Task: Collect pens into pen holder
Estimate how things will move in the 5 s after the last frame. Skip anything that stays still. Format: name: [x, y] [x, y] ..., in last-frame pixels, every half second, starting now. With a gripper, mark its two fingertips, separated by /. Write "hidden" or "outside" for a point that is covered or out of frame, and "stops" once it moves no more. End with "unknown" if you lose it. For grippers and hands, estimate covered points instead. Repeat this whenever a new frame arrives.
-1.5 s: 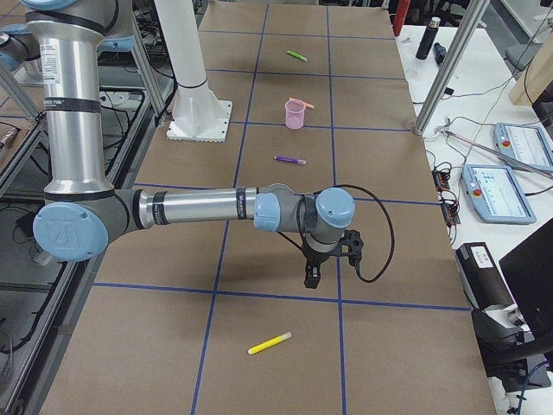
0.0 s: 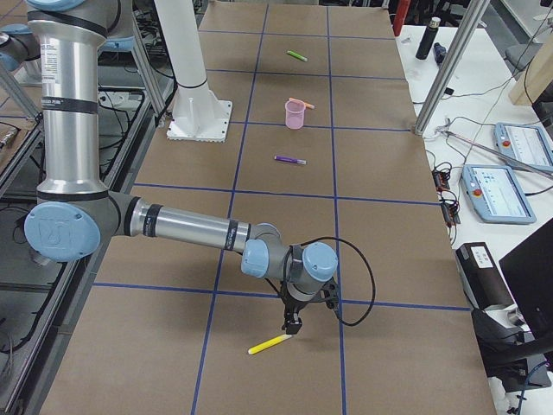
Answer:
yellow pen: [270, 343] [270, 343] [270, 343] [270, 343] [270, 343] [270, 343] [269, 343] [269, 342] [272, 336] [296, 302] [321, 242]
robot's right gripper: [281, 297]/[285, 327] [281, 299]/[286, 328] [275, 308]/[280, 335] [274, 320]/[280, 344] [272, 326]/[278, 348] [272, 329]/[278, 348] [272, 331]/[276, 347] [271, 331]/[275, 346] [273, 334]/[274, 340] [301, 300]/[302, 306] [325, 239]/[325, 244]

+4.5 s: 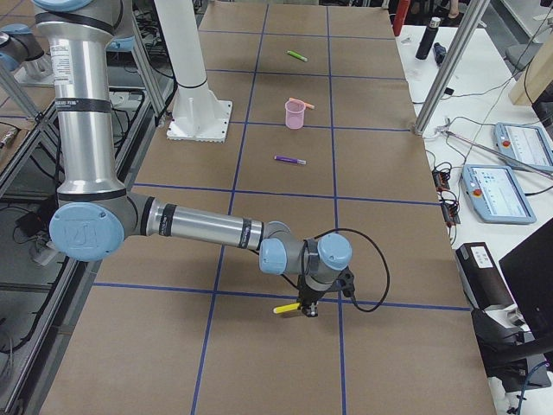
yellow pen: [295, 306] [319, 246] [328, 182] [325, 141] [315, 118] [306, 100] [299, 111] hidden hidden hidden [296, 114]
robot's left gripper: outside/[297, 0] outside/[298, 1] [304, 4]/[299, 8] [306, 11]/[301, 16] [310, 14]/[305, 18] [312, 14]/[306, 19] [312, 14]/[307, 19] [314, 18]/[309, 24] [314, 42]/[310, 48] [311, 62]/[305, 70] [312, 83]/[305, 92]
robot's right gripper: [298, 304]/[299, 309] [325, 244]/[325, 249] [332, 176]/[331, 180] [331, 128]/[329, 132] [322, 103]/[321, 106] [311, 96]/[310, 99] [305, 98]/[304, 103] [304, 99]/[301, 107] [310, 120]/[307, 128] [310, 143]/[308, 151] [314, 161]/[313, 169]

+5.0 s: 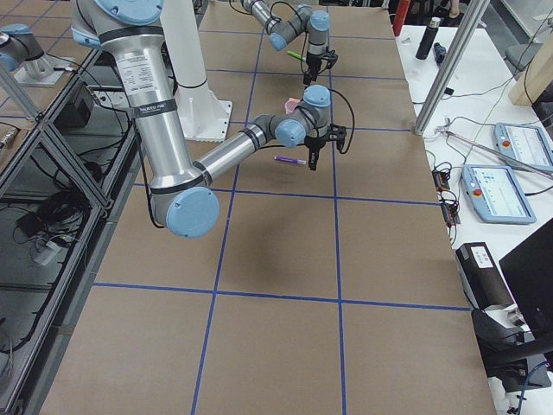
orange pen: [302, 103] [302, 103] [302, 103] [302, 103] [302, 103] [302, 103] [307, 95] [314, 87] [312, 92] [311, 96] hidden
robot's left gripper: [312, 83]/[305, 92] [308, 93]/[301, 101] [302, 99]/[296, 105] [301, 101]/[295, 107] [301, 103]/[297, 108] [300, 105]/[298, 106] [306, 95]/[305, 97] [313, 89]/[312, 91] [313, 97]/[311, 99] [309, 101]/[307, 102] [303, 104]/[301, 105]
robot's right gripper: [314, 161]/[313, 170] [314, 168]/[313, 176] stops

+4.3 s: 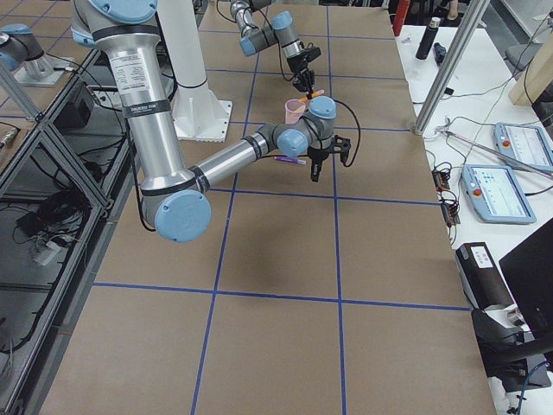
orange pen: [311, 96] hidden hidden hidden hidden hidden [295, 113] stops
purple pen: [290, 160] [290, 160] [290, 160] [290, 160] [290, 160] [290, 160] [290, 160] [290, 160] [293, 152] [300, 135] [307, 117]
robot's left gripper: [311, 99]/[309, 101] [304, 103]/[302, 105] [302, 101]/[298, 104] [301, 79]/[293, 86] [308, 63]/[302, 72] [311, 58]/[305, 66] [311, 56]/[305, 65] [311, 55]/[305, 63] [312, 52]/[306, 61] [311, 41]/[302, 50] [307, 39]/[296, 48]
robot's right gripper: [316, 172]/[315, 181] [316, 171]/[314, 180] [306, 160]/[304, 171] [298, 148]/[295, 163] [300, 154]/[297, 166] [298, 155]/[296, 166] [295, 157]/[293, 165] [293, 158]/[292, 165] [293, 158]/[292, 161] [302, 142]/[302, 145] [312, 120]/[311, 123]

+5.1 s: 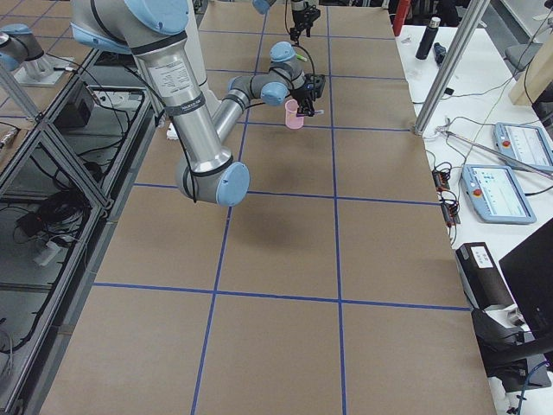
purple pen: [308, 112] [305, 108] [301, 104] [297, 100] [296, 106] [295, 112] hidden hidden [295, 113] stops
robot's left gripper: [306, 40]/[296, 48] [306, 40]/[296, 49] [306, 41]/[296, 50] [307, 41]/[297, 50] [306, 41]/[297, 50] [306, 43]/[296, 52] [305, 51]/[295, 58] [304, 54]/[295, 60] [303, 55]/[295, 60] [299, 58]/[296, 60] [298, 59]/[296, 60]
robot's right gripper: [312, 113]/[311, 117] [306, 103]/[305, 106] [299, 102]/[298, 105] [301, 98]/[300, 101] [303, 100]/[302, 103] [302, 92]/[299, 104] [309, 95]/[303, 114] [313, 134]/[308, 154] [313, 172]/[312, 194] [318, 189]/[317, 212] [319, 199]/[318, 224]

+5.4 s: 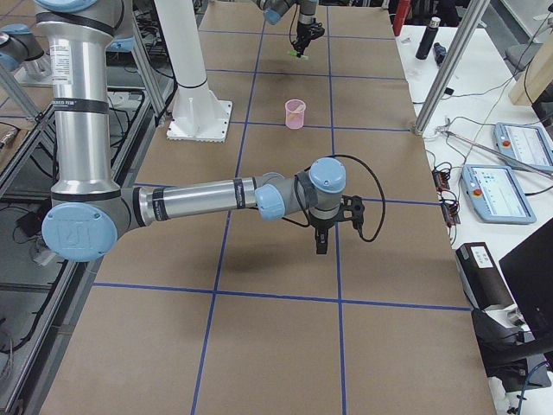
green pen: [298, 55] [299, 67] [301, 79] [302, 90] [304, 97] [301, 104] [299, 108] stops
robot's left gripper: [298, 58]/[296, 59] [311, 58]/[309, 59] [305, 73]/[304, 74] [305, 92]/[303, 94] [306, 97]/[304, 99] [309, 84]/[300, 91] [309, 55]/[303, 62] [310, 22]/[305, 30] [306, 5]/[304, 13] [304, 3]/[304, 9] [300, 3]/[300, 9]
robot's right gripper: [319, 222]/[320, 248] [321, 242]/[323, 271] [321, 244]/[323, 273] [319, 245]/[321, 274] [319, 245]/[320, 275] [318, 246]/[320, 276] [316, 249]/[318, 279] [316, 250]/[317, 280] [314, 251]/[316, 280] [307, 254]/[307, 284] [306, 254]/[306, 284]

